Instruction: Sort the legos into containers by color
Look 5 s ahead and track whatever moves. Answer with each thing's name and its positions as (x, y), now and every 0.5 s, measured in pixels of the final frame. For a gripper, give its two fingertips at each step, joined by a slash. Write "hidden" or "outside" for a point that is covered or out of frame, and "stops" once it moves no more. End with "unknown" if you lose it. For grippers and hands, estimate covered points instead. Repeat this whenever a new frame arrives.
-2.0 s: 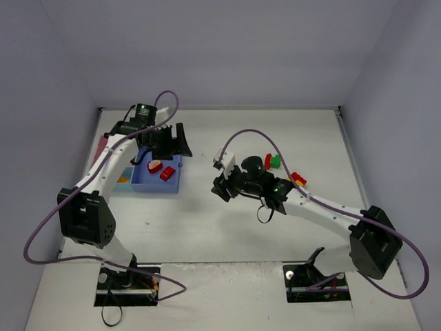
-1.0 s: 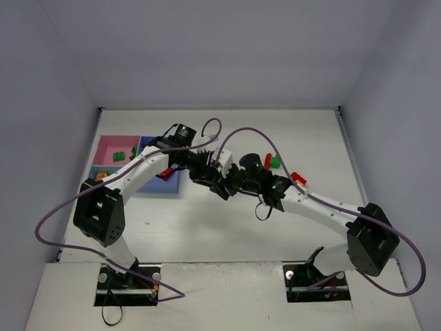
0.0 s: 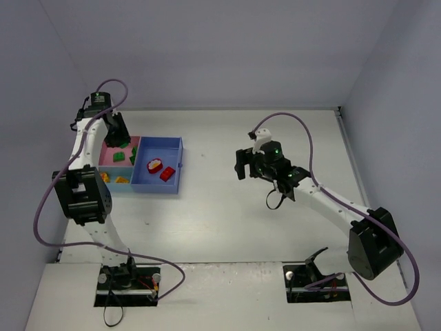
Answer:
small green lego brick: (123, 143) (119, 162) (118, 162) hidden hidden hidden hidden hidden hidden hidden hidden
robot's left gripper: (121, 145)/(129, 142) (115, 150)/(130, 144) (142, 146)/(159, 141) (154, 165)/(171, 161) (157, 167)/(174, 163) (164, 167)/(180, 165) (167, 170)/(183, 168) (168, 170)/(185, 168) (168, 170)/(185, 168) (170, 172)/(186, 171) (170, 173)/(187, 171)
robot's right gripper: (237, 167)/(257, 160) (265, 161)/(286, 163) (284, 172)/(305, 184) (285, 174)/(305, 188) (275, 157)/(299, 160) (266, 162)/(284, 153) (276, 165)/(291, 155) (265, 170)/(280, 159) (253, 167)/(269, 157) (260, 162)/(278, 152) (269, 166)/(285, 155)

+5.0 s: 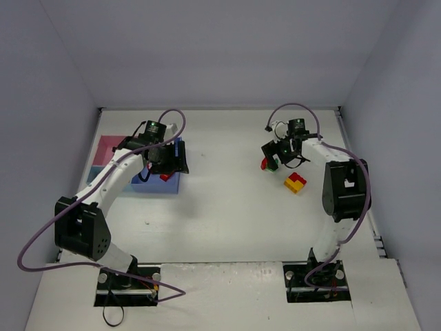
red scalloped lego piece: (265, 163) (264, 163) (255, 162) (223, 167) (205, 173) (206, 171) (205, 169) (191, 160) (185, 161) (188, 166) (192, 169)
green sloped lego brick: (273, 165) (273, 164) hidden hidden hidden hidden hidden hidden hidden hidden (226, 193)
green square lego brick: (269, 164) (269, 164) hidden hidden hidden hidden hidden (191, 159) (191, 163) (193, 167) (197, 171)
robot's left gripper: (170, 173)/(187, 171) (169, 174)/(186, 172) (170, 174)/(187, 173) (185, 167)/(200, 165) (196, 168)/(209, 165) (203, 171)/(209, 170) (199, 168)/(205, 166) (183, 157)/(188, 155) (182, 163)/(187, 161) (187, 169)/(192, 167) (188, 169)/(193, 168)
robot's right gripper: (269, 167)/(285, 156) (265, 171)/(280, 161) (264, 168)/(272, 162) (227, 173)/(233, 164) (209, 179)/(215, 168) (210, 179)/(215, 168) (213, 181)/(218, 170) (218, 187)/(223, 176) (218, 188)/(224, 179) (221, 197)/(229, 187) (216, 185)/(227, 168)

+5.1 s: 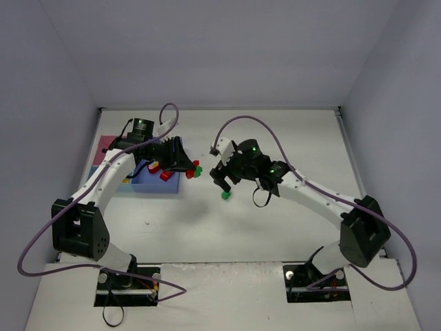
red scalloped lego piece: (192, 169) (202, 170) (207, 170) (197, 163) (180, 161) (165, 170) (159, 178) (158, 180) stops
green square lego brick: (198, 171) (207, 173) hidden hidden hidden hidden hidden hidden (220, 174) (207, 168) (169, 159)
robot's left gripper: (189, 170)/(194, 168) (201, 170)/(206, 168) (205, 169)/(210, 168) (202, 169)/(207, 168) (172, 159)/(178, 158) (153, 165)/(166, 164) (172, 156)/(190, 154) (204, 167)/(218, 166) (217, 173)/(226, 172) (218, 173)/(223, 173) (142, 144)/(149, 142)
robot's right gripper: (215, 181)/(226, 163) (209, 178)/(217, 159) (210, 175)/(213, 167) (212, 178)/(215, 170) (227, 188)/(231, 181) (226, 186)/(230, 180) (221, 178)/(225, 172) (219, 175)/(222, 168) (219, 176)/(222, 169) (217, 181)/(226, 164) (228, 170)/(247, 155)

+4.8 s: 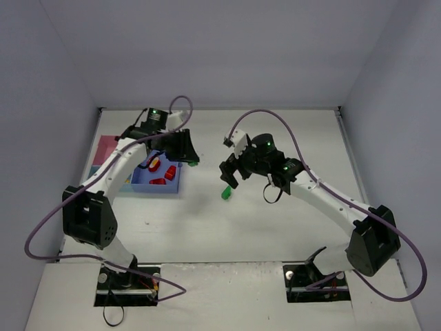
green sloped lego brick: (226, 193) (226, 193) (226, 193) (226, 193) hidden (230, 187) (230, 187) (229, 187) (228, 187) (217, 174) (162, 152)
green square lego brick: (193, 162) (141, 156) (125, 160) stops
robot's left gripper: (191, 161)/(197, 160) (118, 147)/(126, 144) (112, 148)/(128, 143) (193, 159)/(209, 162) (215, 185)/(230, 190) (222, 190)/(226, 191) (218, 182)/(229, 188) (225, 179)/(235, 188) (227, 182)/(233, 188) (222, 181)/(228, 185) (155, 137)/(163, 136)
robot's right gripper: (221, 177)/(237, 157) (230, 173)/(251, 161) (238, 171)/(260, 160) (265, 162)/(289, 163) (273, 160)/(297, 164) (274, 162)/(297, 166) (274, 162)/(298, 166) (272, 163)/(296, 167) stops

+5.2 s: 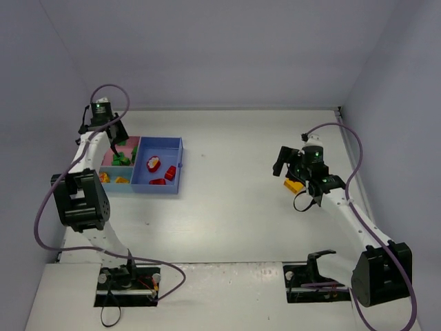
green sloped lego brick: (121, 141) (122, 147) (128, 153) hidden hidden hidden hidden (128, 153) (128, 153) (128, 153) hidden
large red lego brick: hidden hidden (298, 178) hidden hidden hidden (233, 168) (225, 172) (224, 173) (214, 170) (186, 158)
small red lego brick: hidden hidden (294, 178) hidden hidden hidden (232, 173) (224, 177) (223, 178) (224, 181) (228, 188)
yellow lego brick: (294, 185) (294, 185) (294, 185) (293, 185) (292, 185) hidden hidden hidden hidden (232, 173) hidden
robot's left gripper: (119, 140)/(127, 137) (111, 144)/(126, 138) (132, 142)/(149, 135) (151, 154)/(169, 149) (156, 156)/(174, 152) (166, 156)/(183, 152) (197, 162)/(212, 160) (215, 169)/(229, 169) (222, 170)/(228, 170) (216, 168)/(220, 167) (186, 155)/(191, 153)
robot's right gripper: (275, 166)/(299, 171) (287, 173)/(310, 185) (286, 182)/(307, 196) (285, 179)/(305, 193) (287, 179)/(303, 191) (263, 170)/(279, 171) (232, 176)/(244, 165) (223, 182)/(231, 168) (222, 183)/(230, 169) (220, 182)/(228, 168) (227, 192)/(236, 179)

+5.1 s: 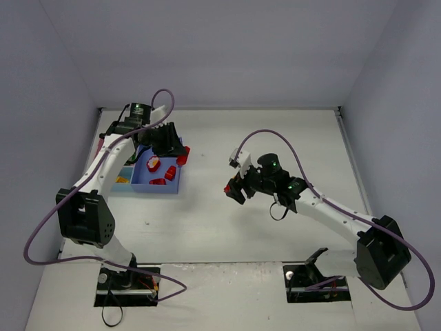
large red lego brick: (183, 156) (159, 163) (156, 178) stops
small red lego brick: (228, 189) (227, 188) (225, 184) (223, 181) (223, 181) (222, 179) (206, 168) (171, 160) (160, 167) (165, 161) hidden
robot's left gripper: (180, 155)/(186, 154) (154, 160)/(166, 158) (173, 154)/(190, 151) (212, 175)/(226, 174) (218, 179)/(230, 177) (224, 179)/(229, 179) (207, 166)/(211, 164) (164, 158)/(171, 157) (149, 167)/(165, 164) (186, 154)/(201, 151) (220, 170)/(233, 168)
robot's right gripper: (227, 192)/(236, 179) (226, 191)/(235, 178) (224, 188)/(232, 175) (222, 184)/(230, 170) (222, 184)/(230, 170) (222, 184)/(231, 170) (227, 189)/(236, 175) (229, 190)/(238, 176) (228, 188)/(236, 175) (223, 184)/(232, 170) (219, 187)/(227, 172)

